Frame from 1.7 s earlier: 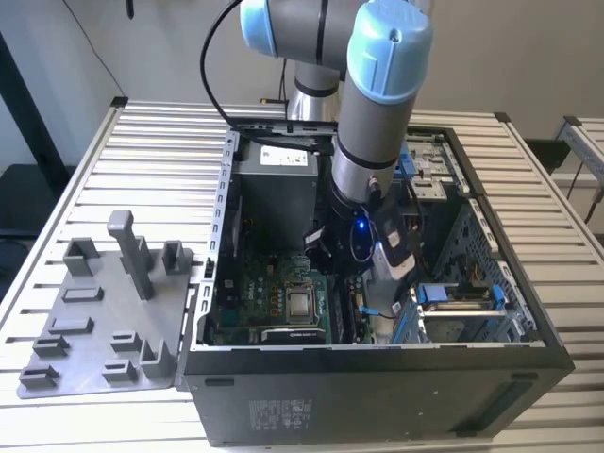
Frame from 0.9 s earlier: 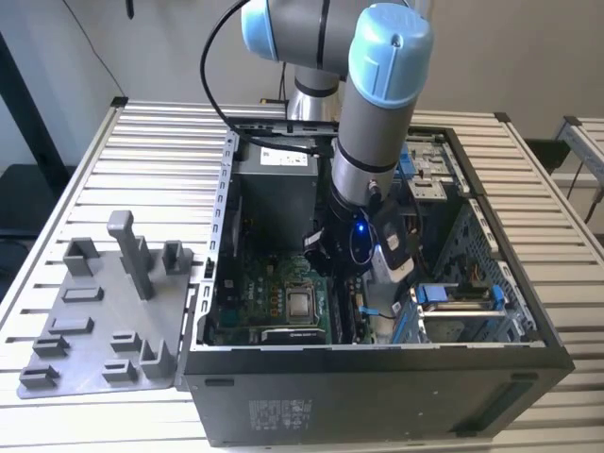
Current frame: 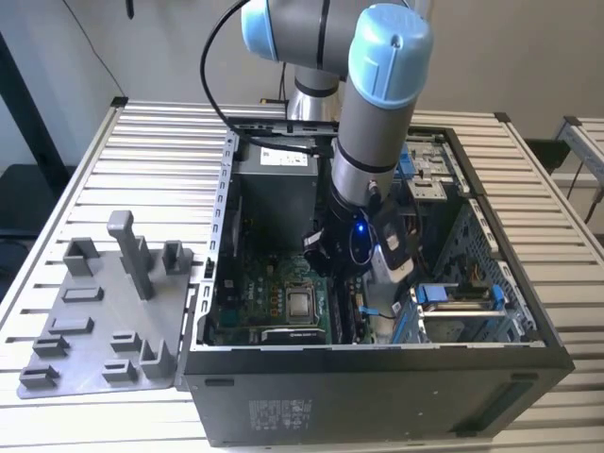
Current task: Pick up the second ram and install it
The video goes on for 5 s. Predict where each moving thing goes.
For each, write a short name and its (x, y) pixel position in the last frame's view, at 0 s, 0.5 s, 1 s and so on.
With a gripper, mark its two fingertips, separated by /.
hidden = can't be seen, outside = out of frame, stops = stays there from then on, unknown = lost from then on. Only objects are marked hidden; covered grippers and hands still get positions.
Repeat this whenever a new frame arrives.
black two-finger gripper: (335, 283)/(341, 285) (336, 278)/(341, 280) (336, 273)/(342, 275) (337, 268)/(342, 270) (338, 264)/(343, 266) stops

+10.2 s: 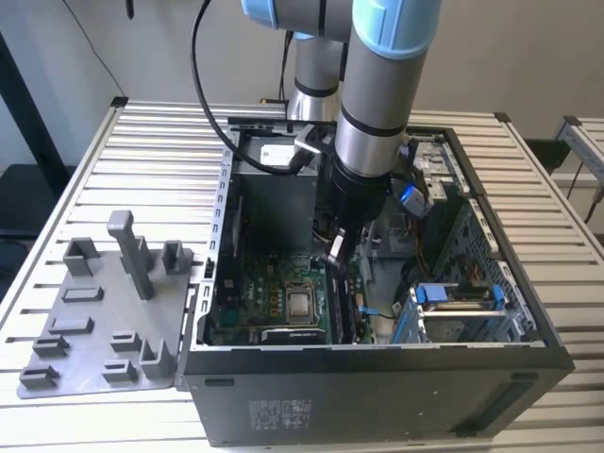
black two-finger gripper: (341, 270)/(343, 266) (341, 271)/(343, 267) (341, 271)/(343, 268) (342, 273)/(343, 269) (343, 274)/(343, 270) (343, 275)/(343, 271) (342, 276)/(342, 272) (341, 276)/(341, 272) (341, 276)/(341, 273) (343, 280)/(343, 276) (344, 284)/(344, 280)

